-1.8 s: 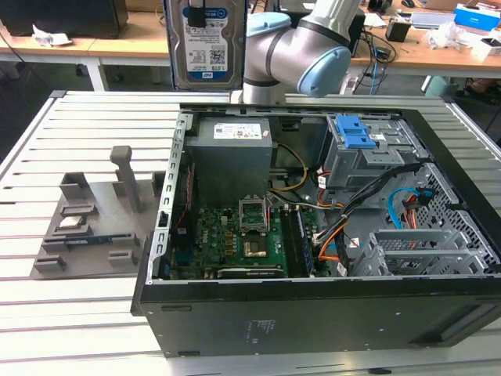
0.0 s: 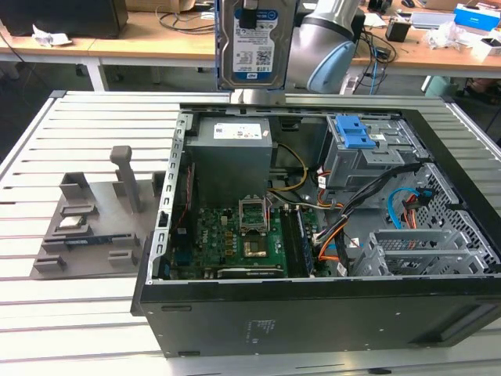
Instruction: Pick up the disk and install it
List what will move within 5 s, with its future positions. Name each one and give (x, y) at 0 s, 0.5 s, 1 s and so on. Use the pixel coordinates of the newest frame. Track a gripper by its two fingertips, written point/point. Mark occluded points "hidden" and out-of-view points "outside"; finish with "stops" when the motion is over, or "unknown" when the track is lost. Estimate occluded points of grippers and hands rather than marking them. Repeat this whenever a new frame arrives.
hard disk in blue caddy: (254, 40) (261, 41) (268, 41) (275, 42) (281, 43) (283, 45) (284, 49) (285, 51) (286, 52) stops
black two-finger gripper: (248, 27)/(248, 20) (256, 27)/(256, 21) (264, 28)/(263, 22) (272, 29)/(271, 23) (278, 30)/(277, 24) (279, 33)/(278, 27) (281, 37)/(280, 31) (281, 40)/(281, 33) (282, 42)/(281, 35) stops

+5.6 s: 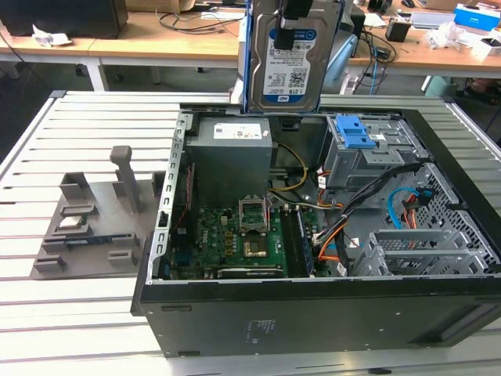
hard disk in blue caddy: (288, 56) (289, 57) (289, 58) (290, 59) (291, 60) (291, 61) (292, 63) (292, 65) (293, 67) stops
black two-finger gripper: (283, 48)/(283, 41) (284, 50)/(283, 42) (284, 51)/(284, 43) (285, 52)/(284, 44) (285, 54)/(284, 46) (286, 55)/(285, 47) (286, 56)/(285, 49) (287, 59)/(286, 51) (288, 60)/(287, 52) stops

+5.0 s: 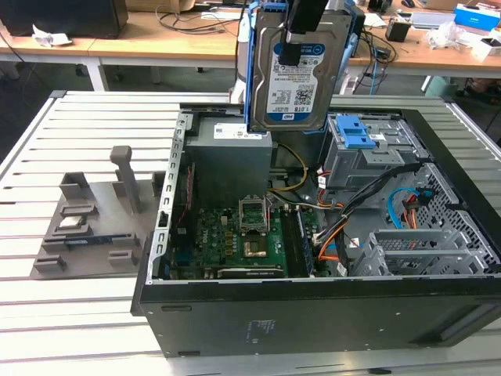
hard disk in blue caddy: (295, 69) (296, 70) (296, 72) (297, 74) (298, 76) (299, 79) (300, 81) (301, 84) (302, 87) (303, 89) (304, 91)
black two-finger gripper: (289, 63)/(287, 55) (289, 66)/(288, 57) (290, 67)/(288, 59) (290, 69)/(289, 60) (291, 72)/(290, 63) (292, 75)/(291, 66) (294, 78)/(292, 68) (294, 80)/(293, 70) (295, 82)/(294, 72) (296, 84)/(294, 74) (297, 86)/(295, 76)

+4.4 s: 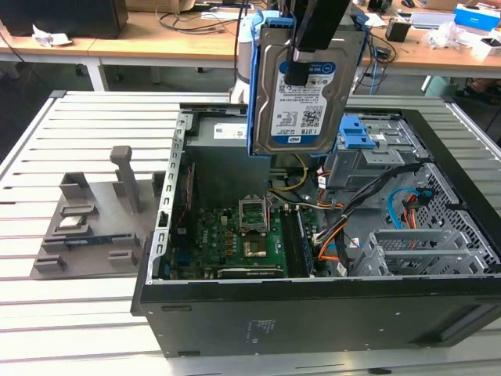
hard disk in blue caddy: (303, 89) (304, 91) (305, 93) (306, 95) (307, 98) (308, 101) (309, 104) (310, 108) (312, 112) (316, 121) (320, 133)
black two-finger gripper: (296, 84)/(294, 74) (297, 86)/(295, 75) (297, 88)/(295, 77) (298, 90)/(296, 79) (299, 93)/(297, 81) (300, 95)/(298, 84) (301, 98)/(299, 87) (303, 102)/(300, 90) (305, 107)/(302, 95) (308, 116)/(305, 103) (312, 129)/(309, 115)

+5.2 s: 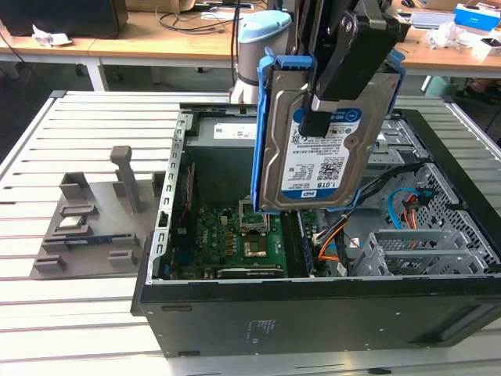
hard disk in blue caddy: (322, 137) (323, 141) (325, 144) (327, 148) (333, 153) (342, 158) (352, 163) (358, 165) (363, 165) (367, 165) (372, 165)
black two-finger gripper: (313, 134)/(310, 119) (315, 140)/(311, 125) (316, 147)/(313, 131) (317, 153)/(314, 136) (324, 159)/(320, 142) (334, 165)/(329, 147) (344, 171)/(338, 152) (351, 173)/(345, 154) (356, 173)/(349, 155) (361, 174)/(354, 155) (365, 174)/(359, 155)

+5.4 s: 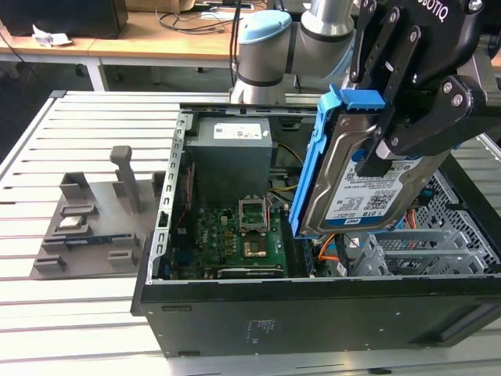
hard disk in blue caddy: (376, 165) (378, 165) (382, 165) (389, 165) (396, 165) (402, 166) (410, 166) (419, 167) (427, 168) (435, 169) (442, 170)
black two-finger gripper: (369, 174)/(362, 155) (372, 174)/(365, 155) (377, 174)/(369, 155) (384, 174)/(376, 155) (391, 174)/(382, 155) (397, 174)/(388, 156) (405, 175)/(396, 156) (415, 176)/(405, 157) (424, 177)/(413, 158) (432, 178)/(421, 159) (440, 178)/(428, 160)

